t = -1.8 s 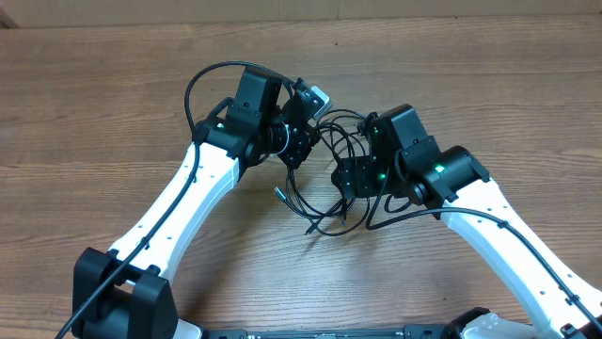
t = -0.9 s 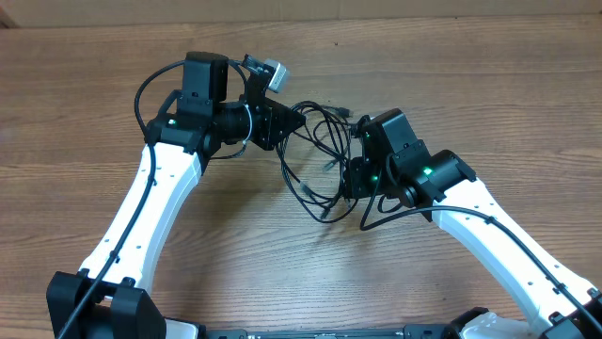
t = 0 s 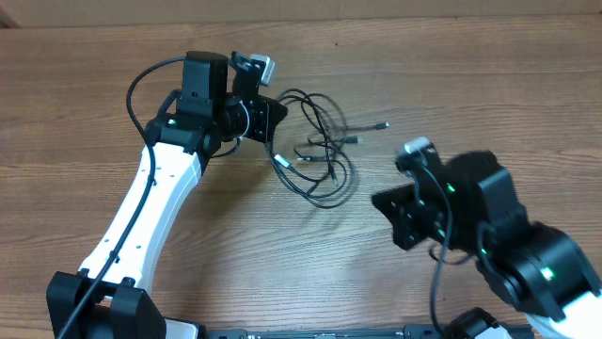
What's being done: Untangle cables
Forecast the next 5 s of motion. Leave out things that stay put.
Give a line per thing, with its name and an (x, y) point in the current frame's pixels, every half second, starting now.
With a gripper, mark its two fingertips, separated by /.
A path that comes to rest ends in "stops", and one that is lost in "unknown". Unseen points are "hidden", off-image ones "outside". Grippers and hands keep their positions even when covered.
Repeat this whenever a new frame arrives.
black cable with slim plugs: (315, 149) (303, 141) (322, 128) (330, 118) (300, 125) (291, 163) (297, 191) (297, 191) (297, 191) (300, 179) (303, 166)
black cable with silver plug: (309, 149) (299, 141) (319, 126) (328, 112) (297, 114) (287, 146) (290, 174) (290, 174) (290, 174) (294, 165) (298, 155)
black USB cable: (318, 148) (305, 139) (323, 127) (330, 117) (302, 118) (291, 139) (288, 169) (288, 169) (288, 169) (292, 160) (296, 149)
robot's left gripper: (282, 111)/(282, 111) (291, 109)/(291, 109) (318, 104)/(318, 104) (314, 52)/(314, 52) (230, 16)/(230, 17) (241, 81)/(244, 80) (231, 104)/(273, 98) (245, 125)/(288, 126) (212, 144)/(251, 128) (214, 145)/(239, 125) (240, 126)/(240, 126)
robot's right gripper: (376, 198)/(376, 198) (403, 176)/(429, 177) (347, 148)/(377, 156) (330, 161)/(355, 177) (398, 193)/(413, 205) (415, 181)/(431, 194) (418, 176)/(435, 191) (419, 161)/(450, 189) (416, 161)/(454, 195) (418, 159)/(456, 194) (418, 155)/(455, 190)

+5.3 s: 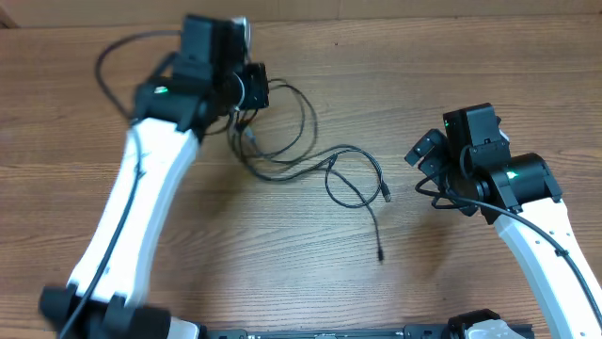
black cable with slim plugs: (305, 158) (308, 140) (312, 121) (307, 114) (300, 109) (293, 104) (305, 93) (324, 93) (320, 115) (335, 174) (335, 174)
black cable with silver plug: (301, 149) (304, 151) (308, 153) (306, 155) (302, 158) (299, 160) stops
robot's left gripper: (262, 81)/(262, 81) (283, 66)/(283, 66) (293, 52)/(293, 52) (294, 46)/(294, 46) (265, 36)/(266, 36) (256, 62)/(256, 62) (281, 87)/(281, 87) (308, 121)/(308, 121) (319, 127)/(319, 127) (317, 128)/(317, 128) (318, 134)/(318, 134)
robot's right gripper: (415, 151)/(452, 186) (360, 121)/(394, 142) (297, 151)/(329, 139) (300, 148)/(333, 129) (318, 134)/(320, 133) (324, 121)/(324, 121) (344, 99)/(344, 99) (364, 87)/(364, 87) (343, 97)/(345, 98) (331, 101)/(342, 108) (335, 92)/(350, 106)

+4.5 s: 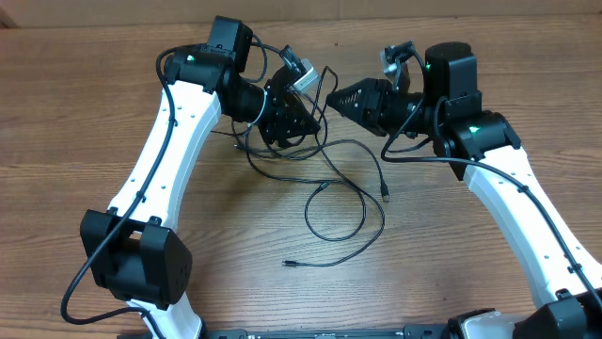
black cable with slim plugs: (335, 174) (335, 174) (335, 174) (335, 174) (335, 174) (335, 174) (338, 184) (354, 200) (367, 211) stops
robot's left gripper: (317, 128)/(317, 128) (318, 134)/(318, 134) (324, 135)/(325, 135) (324, 135)/(324, 135) (321, 135)/(321, 135) (324, 134)/(324, 134) (321, 133)/(325, 136) (309, 123)/(323, 136) (307, 123)/(322, 136) stops
robot's right gripper: (331, 101)/(342, 108) (335, 92)/(350, 106) (326, 92)/(336, 107) (329, 95)/(339, 110) (332, 93)/(341, 107) (318, 95)/(324, 103) (326, 115)/(326, 115) (378, 164)/(378, 164) (402, 214)/(402, 214) (388, 249)/(389, 250) (368, 238)/(387, 245)

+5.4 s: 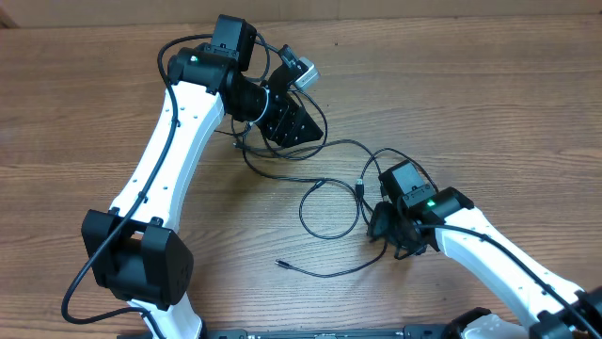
black cable with slim plugs: (369, 215) (369, 215) (369, 215) (370, 222) (429, 158) (479, 146) (523, 153) (567, 159) (576, 160) stops
robot's left gripper: (304, 119)/(321, 135) (302, 117)/(321, 134) (294, 113)/(321, 137) (292, 113)/(319, 136) (291, 112)/(318, 136) (279, 111)/(310, 136) stops
robot's right gripper: (371, 228)/(396, 239) (366, 219)/(392, 220) (369, 228)/(391, 222) (380, 230)/(381, 230) (399, 177)/(399, 177) outside outside outside outside outside (543, 69)/(581, 104)

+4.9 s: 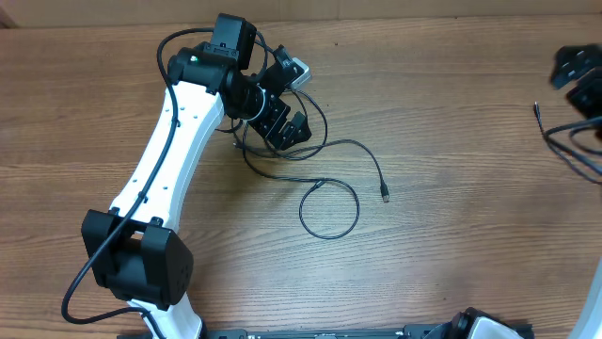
black cable with silver plug: (298, 162) (298, 162) (298, 162) (298, 162) (298, 162) (298, 162) (302, 162) (315, 145) (333, 118) (328, 98) (316, 95)
black USB cable: (301, 139) (301, 139) (301, 139) (301, 139) (301, 139) (301, 139) (302, 139) (306, 138) (312, 137) (320, 147) (318, 158)
robot's left gripper: (279, 111)/(309, 136) (278, 108)/(309, 134) (279, 86)/(311, 114) (236, 105)/(276, 115) (232, 91)/(261, 100) (256, 100)/(274, 107) (263, 109)/(263, 110) (272, 52)/(272, 52) (300, 40)/(300, 40) (318, 16)/(318, 16) outside
robot's right gripper: (560, 56)/(598, 91) (472, 113)/(508, 144) (400, 147)/(435, 167) (378, 150)/(414, 165) (378, 151)/(414, 165) (377, 150)/(413, 165) (377, 151)/(413, 166) (369, 150)/(402, 166) (354, 131)/(382, 151) (306, 118)/(332, 140) (347, 144)/(362, 157)

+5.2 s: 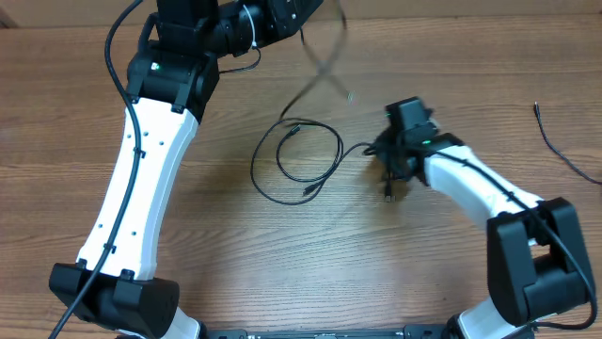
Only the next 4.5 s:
black cable with silver plug: (312, 99) (306, 99) (300, 100) (295, 100) (295, 100) (295, 100) (295, 100) (295, 100) (295, 98) (301, 66)
robot's left gripper: outside (296, 33)/(303, 33) (242, 59)/(289, 60) (270, 92)/(298, 92) (278, 110)/(298, 117) (274, 126)/(289, 132) (275, 128)/(289, 134) (280, 127)/(294, 133) (287, 134)/(287, 134) (290, 74)/(290, 74)
robot's right gripper: (383, 149)/(388, 154) (361, 149)/(385, 159) (353, 137)/(380, 142) (350, 141)/(383, 142) stops

